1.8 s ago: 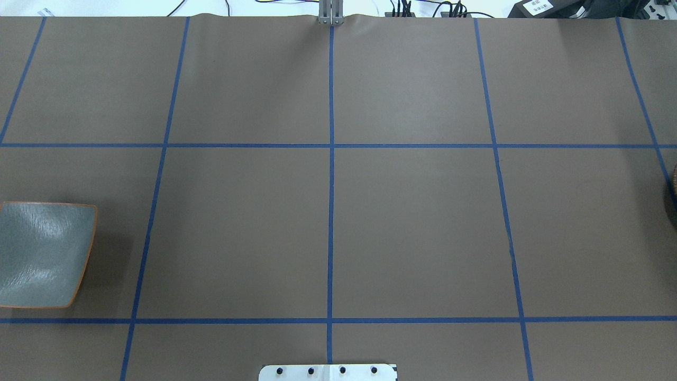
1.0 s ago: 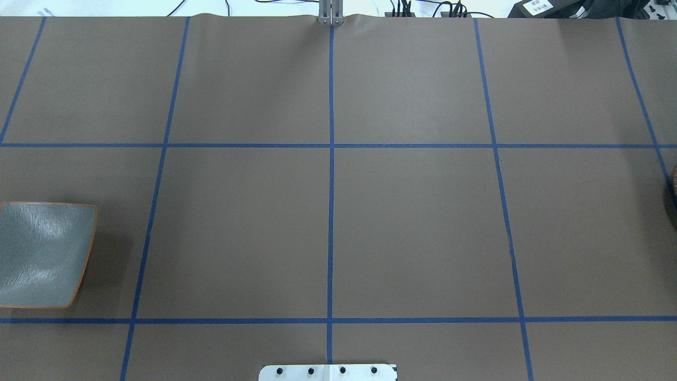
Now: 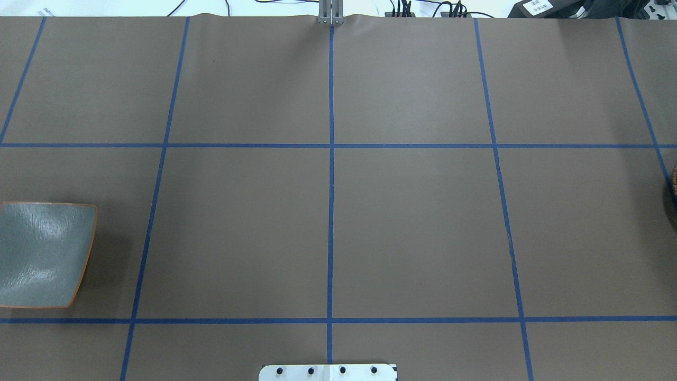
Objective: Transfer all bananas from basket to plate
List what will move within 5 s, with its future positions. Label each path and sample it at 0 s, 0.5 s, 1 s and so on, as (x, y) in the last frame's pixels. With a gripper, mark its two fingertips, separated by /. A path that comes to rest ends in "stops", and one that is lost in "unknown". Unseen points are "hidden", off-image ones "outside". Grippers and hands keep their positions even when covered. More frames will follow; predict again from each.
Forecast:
yellow banana: hidden hidden hidden (632, 44) (598, 36) (549, 24) (509, 25) (473, 25) (412, 25) (387, 28) (369, 32)
robot's left gripper: outside outside outside (70, 52)/(109, 49) (180, 66)/(212, 45) (269, 93)/(291, 57) (310, 108)/(328, 65) (347, 127)/(358, 82) (344, 122)/(348, 73) (333, 91)/(324, 38) (324, 80)/(312, 28)
robot's right gripper: outside outside outside (665, 31)/outside (597, 10)/(611, 25) outside/(571, 15) outside/(529, 14) outside/(490, 8) outside/(433, 12) outside/(411, 17) (386, 5)/(390, 29)

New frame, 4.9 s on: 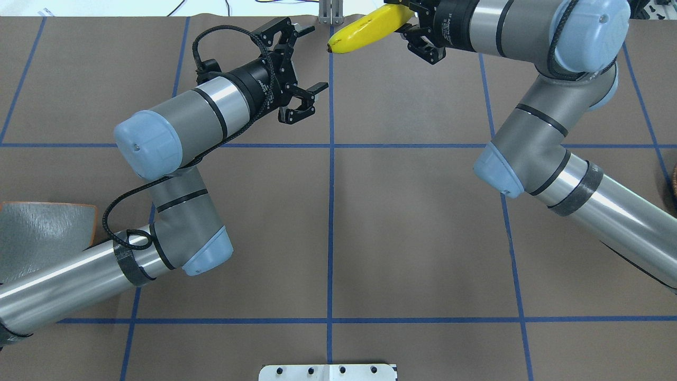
yellow banana: (369, 30) (367, 36) (365, 38) (358, 41) (353, 46) (351, 49) (349, 51) (348, 52) (349, 49) (337, 36) (302, 24)
robot's left gripper: (325, 81)/(313, 29) (326, 80)/(314, 28) (330, 84)/(318, 33) (337, 82)/(326, 33) (337, 80)/(327, 35) (336, 75)/(328, 39) (336, 71)/(330, 42) (336, 67)/(331, 46) (336, 68)/(332, 47) (315, 48)/(311, 26) (266, 28)/(268, 8)
robot's right gripper: outside/(394, 24) (386, 12)/(390, 35) (383, 13)/(388, 36) (376, 16)/(381, 39) (372, 21)/(377, 43) (369, 24)/(374, 46) (368, 27)/(373, 49) (366, 28)/(371, 51) (368, 15)/(379, 63) (375, 14)/(388, 62) (415, 16)/(440, 55)

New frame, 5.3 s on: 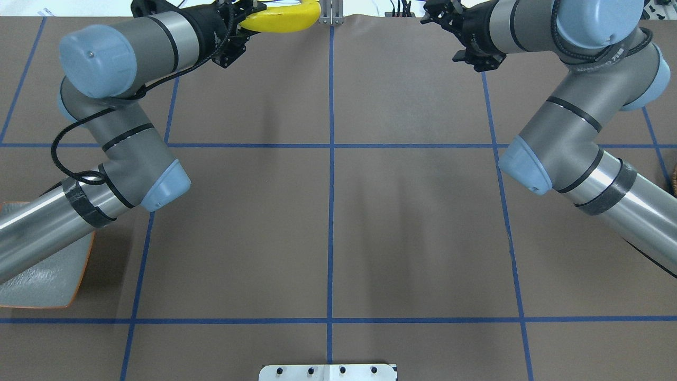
yellow banana: (282, 18) (190, 29) (117, 47) (83, 75) (48, 103) (30, 134) (48, 165) (42, 173) (36, 176) (39, 188) (36, 196)
robot's left gripper: (235, 22)/(244, 5) (160, 8)/(178, 1) (76, 39)/(98, 37) (19, 84)/(38, 76) outside outside/(1, 132) (10, 177)/(26, 169) outside/(10, 173) outside/(6, 183) outside/(8, 194) outside/(6, 204)
robot's right gripper: (444, 31)/(478, 58) (511, 41)/(555, 51) (573, 49)/(623, 46) (607, 60)/(657, 55) (615, 66)/(665, 61) stops

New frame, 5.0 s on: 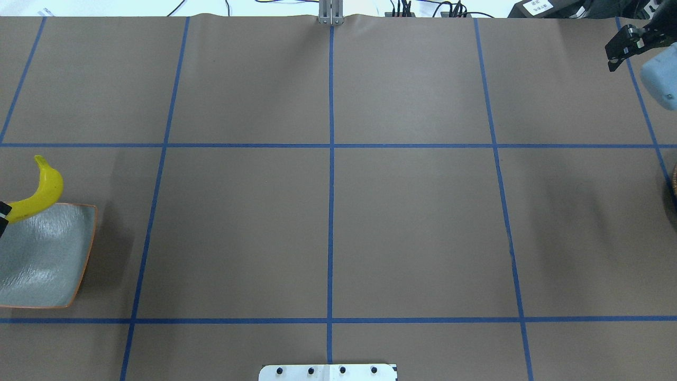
yellow banana: (36, 196) (40, 206) (38, 214) (37, 218) (37, 219) (37, 220) (48, 248) stops
robot's left gripper: outside/(6, 204) outside/(10, 215) outside/(13, 226) outside/(5, 228) outside/(6, 228) outside/(10, 227) outside/(12, 227) outside/(20, 228) outside/(27, 215) (19, 191)/(60, 182) (57, 129)/(103, 121)
robot's right gripper: (615, 69)/(664, 64) (609, 72)/(658, 68) (608, 73)/(656, 70) (607, 72)/(655, 69) (607, 72)/(655, 69) (607, 73)/(655, 70) (607, 74)/(655, 71) (607, 74)/(655, 71) (607, 77)/(655, 74) (607, 79)/(654, 77) (606, 81)/(651, 78)

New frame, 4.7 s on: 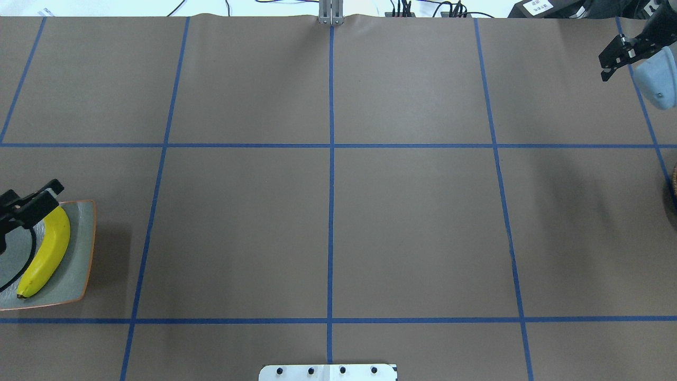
robot's left gripper: (40, 167)/(83, 158) (64, 97)/(112, 90) (55, 21)/(104, 19) (21, 13)/(71, 21) outside/(40, 67) outside/(8, 104) outside stops
robot's right gripper: (607, 79)/(652, 77) (607, 82)/(652, 79) (645, 89)/outside outside outside outside outside outside outside outside outside

